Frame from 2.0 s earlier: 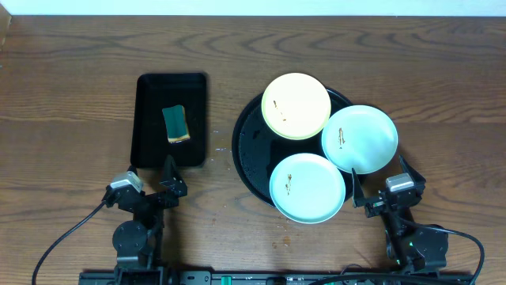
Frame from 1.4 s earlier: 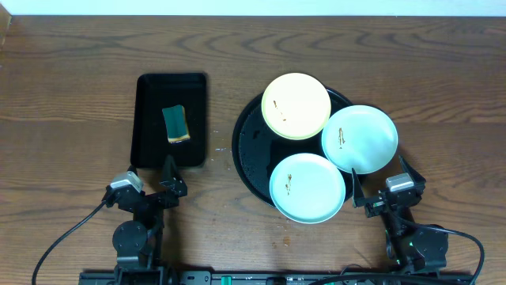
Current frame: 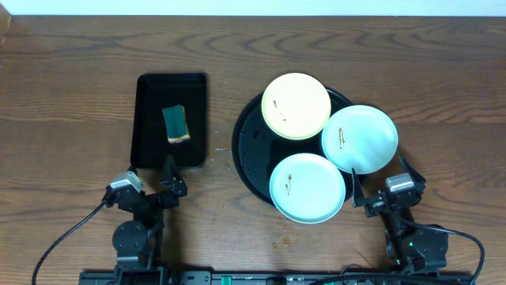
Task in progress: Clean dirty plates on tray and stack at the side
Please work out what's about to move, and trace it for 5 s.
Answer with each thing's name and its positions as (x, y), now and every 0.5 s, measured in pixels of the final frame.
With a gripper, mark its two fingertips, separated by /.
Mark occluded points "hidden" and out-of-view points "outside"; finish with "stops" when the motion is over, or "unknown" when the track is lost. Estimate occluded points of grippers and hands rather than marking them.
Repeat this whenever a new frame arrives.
light blue plate: (307, 188) (307, 188) (307, 188) (307, 188) (307, 188) (307, 188) (307, 188) (301, 189) (299, 170) (301, 172) (297, 175)
robot's right gripper: (353, 169)/(397, 157) (354, 168)/(398, 156) (362, 175)/(405, 169) (349, 147)/(390, 139) (347, 145)/(347, 145) (333, 191)/(344, 194) (335, 200)/(344, 203) (335, 200)/(335, 200) (333, 178)/(333, 178) (334, 185)/(334, 185) (331, 177)/(338, 179)

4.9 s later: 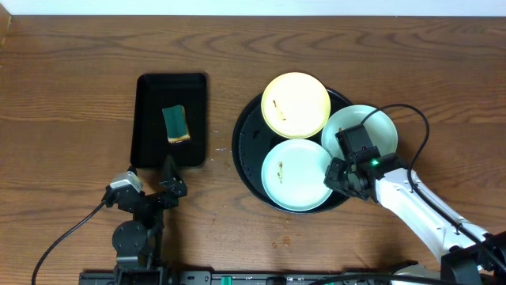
light blue plate: (298, 175) (293, 174) (289, 172) (287, 171) (287, 171) (292, 171) stops
robot's left gripper: (133, 169)/(167, 157) (133, 169)/(167, 157) (133, 169)/(167, 157) (133, 169)/(167, 157) (133, 169)/(167, 157) (133, 168)/(166, 157) (128, 163)/(164, 150) (137, 114)/(176, 103) (156, 115)/(188, 108) (166, 112)/(184, 108) (164, 115)/(187, 110)
robot's right gripper: (332, 180)/(337, 182) (332, 179)/(338, 181) (326, 180)/(328, 180) (319, 176)/(328, 179) (322, 172)/(326, 174) (324, 170)/(335, 173) (324, 170)/(337, 174) (323, 170)/(338, 174) stops

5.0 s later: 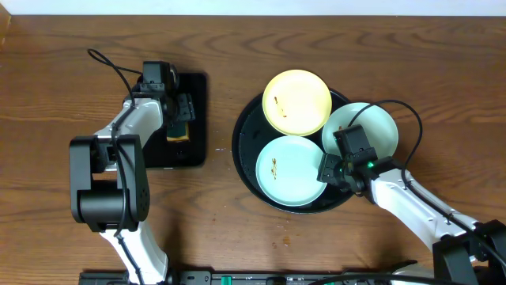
green and yellow sponge: (176, 123) (176, 125) (174, 128) (174, 128) (174, 128) (174, 128) (173, 123) (159, 93) (165, 96) (202, 111) (238, 126)
robot's left gripper: (164, 115)/(187, 110) (163, 120)/(188, 115) (164, 135)/(184, 131) (162, 137)/(186, 131) (162, 136)/(186, 130) (162, 132)/(186, 126) (173, 125)/(174, 125) (155, 89)/(157, 89) (153, 91)/(155, 90) (165, 100)/(167, 99) (226, 117)/(228, 117)
robot's right gripper: (320, 168)/(340, 174) (319, 168)/(341, 175) (318, 168)/(341, 175) (323, 171)/(338, 176) (324, 174)/(337, 177) (319, 174)/(324, 175) (321, 173)/(321, 173) (311, 171)/(325, 174) (309, 170)/(326, 173) (311, 170)/(325, 173) (316, 172)/(323, 173)

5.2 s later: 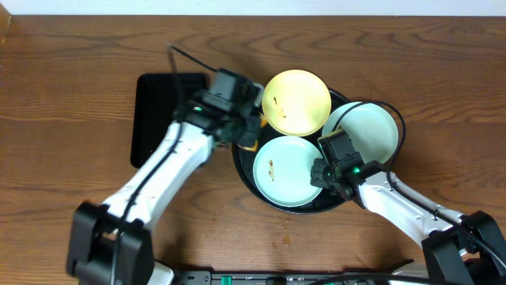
green and yellow sponge: (252, 131) (267, 149) (273, 155) (271, 153) (270, 157) (269, 160) (271, 163) (277, 170) (287, 182) (270, 124) (185, 125)
robot's left gripper: (251, 129)/(252, 130) (267, 154)/(269, 155) (273, 151)/(274, 152) (269, 150)/(270, 151) (266, 155)/(267, 156) (266, 157)/(268, 158) (268, 160)/(270, 161) (273, 167)/(274, 167) (286, 182)/(288, 183) (263, 116)/(264, 116) (181, 123)/(182, 123)

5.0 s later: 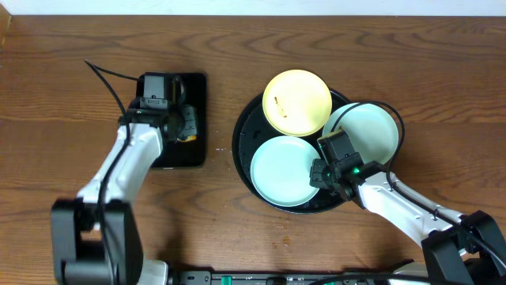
light blue plate: (286, 171) (286, 171) (309, 143) (316, 136) (298, 135) (300, 135) (326, 131) (414, 113) (441, 116) (433, 123) (433, 123)
robot's left gripper: (181, 123)/(182, 123) (158, 134)/(185, 128) stops
robot's right gripper: (316, 172)/(322, 173) (319, 172)/(319, 172) (342, 131)/(342, 131) (342, 122)/(342, 122) (320, 123)/(320, 123) (316, 125)/(316, 125) (347, 108)/(347, 108) (480, 106)/(480, 106) (473, 132)/(475, 133) (448, 108)/(468, 120) (329, 92)/(364, 77)

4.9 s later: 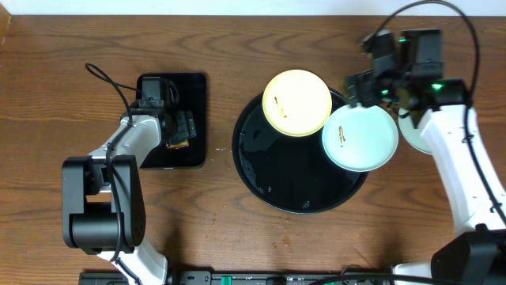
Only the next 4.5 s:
light blue plate: (360, 137) (360, 137) (360, 137) (360, 137) (360, 137) (359, 142) (332, 146) (315, 162) (312, 172) (312, 174)
robot's right gripper: (342, 85)/(376, 75) (379, 115)/(391, 114) (400, 134)/(417, 139) (393, 139)/(406, 144) (394, 145)/(399, 147) (394, 151)/(394, 151) (370, 149)/(370, 149) (345, 170)/(346, 170) (338, 151)/(353, 152) (341, 157)/(351, 157)

